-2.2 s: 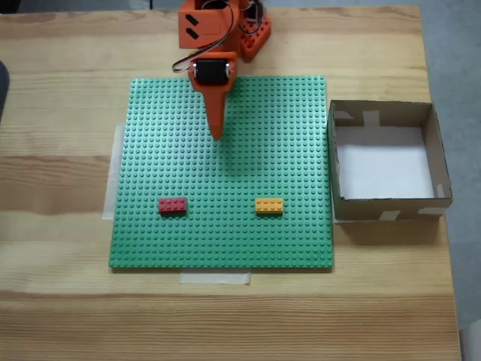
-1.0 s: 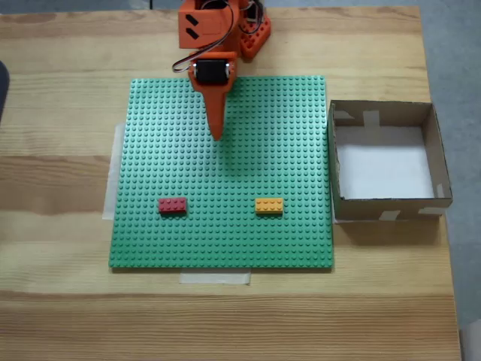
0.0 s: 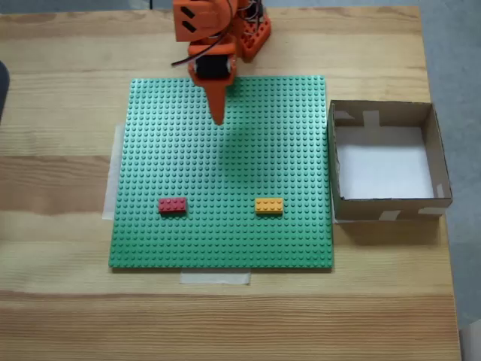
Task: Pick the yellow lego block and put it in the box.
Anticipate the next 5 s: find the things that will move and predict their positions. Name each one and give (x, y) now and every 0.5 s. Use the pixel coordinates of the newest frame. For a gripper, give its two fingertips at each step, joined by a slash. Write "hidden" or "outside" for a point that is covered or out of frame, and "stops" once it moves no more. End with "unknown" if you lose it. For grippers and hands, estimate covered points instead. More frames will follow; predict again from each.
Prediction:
yellow lego block: (269, 206) (269, 206) (269, 206) (269, 206) (269, 206) (269, 206) (269, 206) (269, 206) (269, 206) (275, 184) (286, 148)
orange robot gripper: (219, 124)/(219, 121) (234, 146)/(233, 142) (249, 169)/(248, 162) (260, 189)/(257, 178) (266, 208)/(263, 190) (271, 222)/(266, 198) (271, 224)/(266, 200) (267, 219)/(265, 201) (264, 217)/(262, 202) (270, 194)/(268, 180) (282, 156)/(279, 143)

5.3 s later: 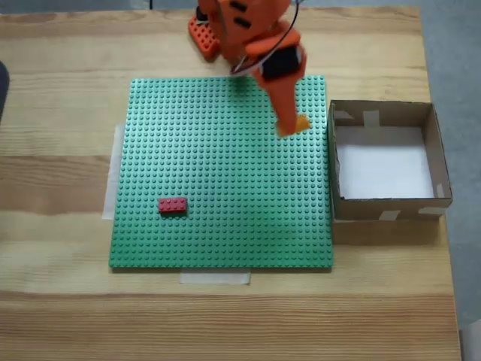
yellow lego block: (293, 126) (352, 110) (408, 101) (404, 144) (396, 164) stops
orange robot gripper: (289, 133)/(286, 121) (352, 117)/(344, 108) (413, 106)/(401, 100) (409, 150)/(396, 142) (401, 172)/(390, 162) (412, 166)/(392, 156) (422, 160)/(394, 151) (414, 138)/(389, 136) (344, 112)/(339, 114) (250, 111)/(249, 109) (219, 127)/(219, 124)

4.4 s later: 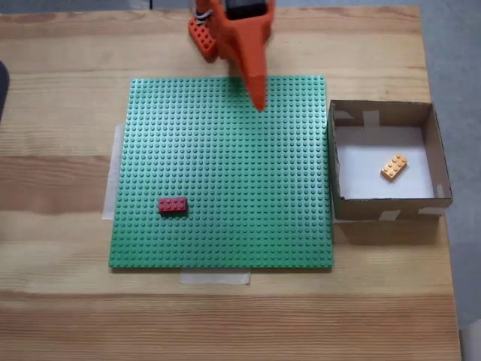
orange robot gripper: (260, 110)/(259, 108) (218, 120)/(218, 118) (219, 145)/(219, 142) (218, 143)/(218, 140) stops

